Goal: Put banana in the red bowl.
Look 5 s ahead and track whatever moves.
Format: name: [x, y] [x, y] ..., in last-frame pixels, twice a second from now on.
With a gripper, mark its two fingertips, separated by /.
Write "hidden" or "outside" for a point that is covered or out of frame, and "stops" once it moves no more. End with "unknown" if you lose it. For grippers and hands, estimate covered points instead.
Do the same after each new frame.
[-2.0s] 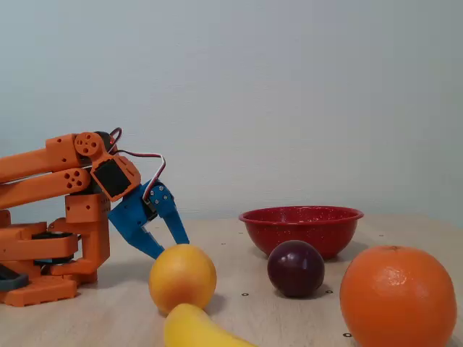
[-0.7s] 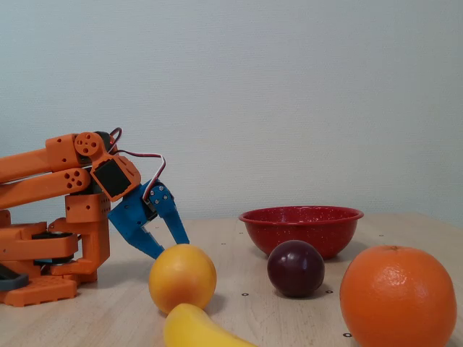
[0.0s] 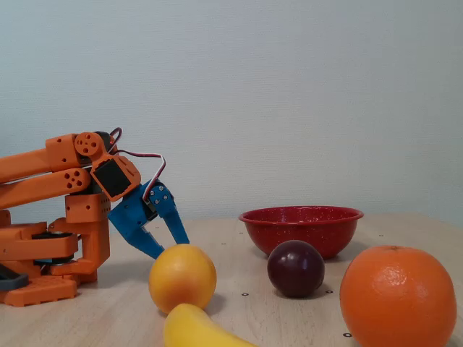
gripper: [179, 283]/[179, 283] [179, 283]/[179, 283] [179, 283]/[179, 283] [171, 284]/[171, 284] [188, 244]/[188, 244] [200, 201]/[200, 201] [217, 180]/[217, 180] [223, 184]/[223, 184] [178, 223]/[178, 223] [152, 262]/[198, 255] [145, 318]/[233, 296]

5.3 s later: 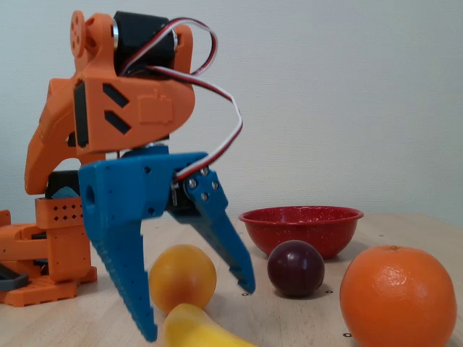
yellow banana: [207, 337] [207, 337] [207, 337] [207, 337] [210, 338] [216, 339] [240, 328] [241, 275] [216, 173] [265, 116] [279, 108]
gripper: [150, 339]/[245, 312] outside/[248, 342] outside outside outside outside outside [167, 318]/[213, 305] [137, 228]/[182, 221] [215, 158]/[248, 152] [258, 137]/[275, 131]

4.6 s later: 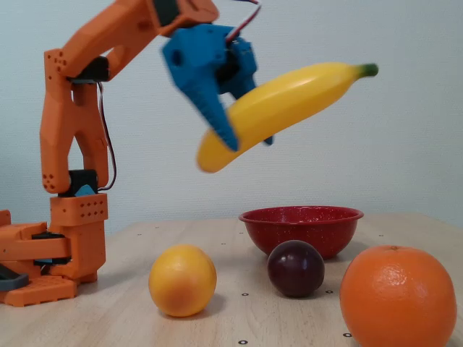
yellow banana: [279, 108] [279, 108] [283, 123] [283, 147] [291, 192] [297, 213] [293, 213] stops
gripper: [236, 153]/[265, 147] [257, 141]/[274, 134] [252, 154]/[273, 145] [250, 171]/[270, 164] [253, 209]/[275, 207] [258, 217]/[283, 215] [267, 216]/[297, 211] [278, 192]/[278, 192] [277, 147]/[277, 147] [252, 168]/[252, 168] [212, 214]/[213, 214]

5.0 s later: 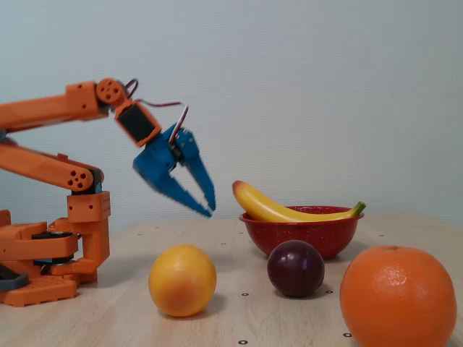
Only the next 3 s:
gripper: [212, 214]/[213, 214] [188, 259]/[188, 258] [182, 277]/[182, 277] stops

